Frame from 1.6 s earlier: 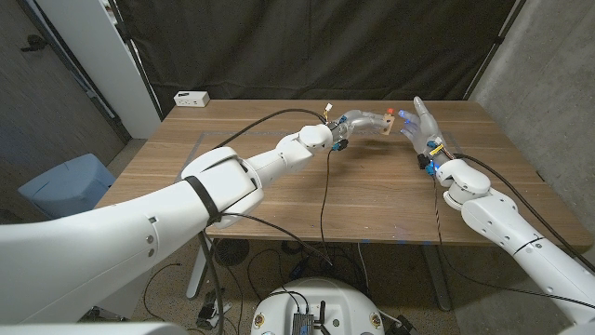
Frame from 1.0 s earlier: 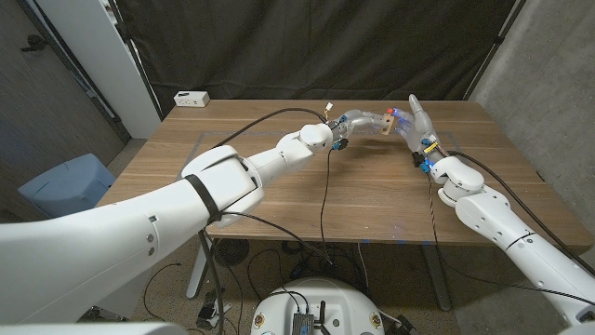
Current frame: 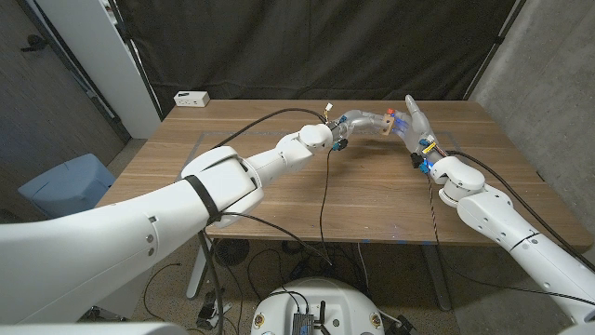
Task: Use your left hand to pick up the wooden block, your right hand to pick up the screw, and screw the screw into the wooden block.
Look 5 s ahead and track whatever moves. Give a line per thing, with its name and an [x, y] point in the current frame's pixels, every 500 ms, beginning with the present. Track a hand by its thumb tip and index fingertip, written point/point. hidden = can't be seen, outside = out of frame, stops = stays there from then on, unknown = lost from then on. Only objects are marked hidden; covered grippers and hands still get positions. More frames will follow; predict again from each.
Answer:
right robot hand: [408, 96]/[391, 112] [409, 97]/[391, 112] [411, 97]/[392, 112] [412, 98]/[393, 113] [413, 98]/[394, 114] [415, 99]/[395, 115] [419, 100]/[399, 115] [422, 99]/[401, 115] [419, 97]/[400, 113] [414, 95]/[396, 111] [410, 93]/[391, 109]

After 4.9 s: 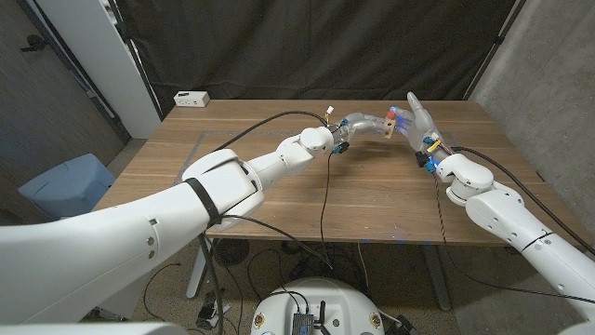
robot's right hand: [399, 98] [396, 98] [396, 100] [397, 101] [398, 103] [397, 104] [396, 104] [399, 104] [409, 104] stops

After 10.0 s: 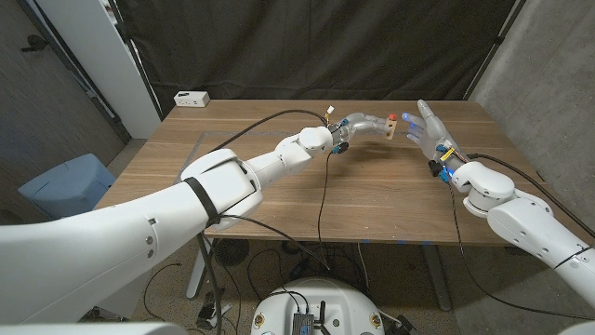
right robot hand: [420, 101]/[403, 115] [416, 101]/[399, 114] [411, 101]/[395, 113] [407, 101]/[392, 113] [407, 102]/[392, 113] [408, 103]/[393, 114] [409, 104]/[393, 116] [410, 104]/[394, 116] [413, 104]/[397, 117] [416, 104]/[400, 117] [418, 103]/[403, 117]

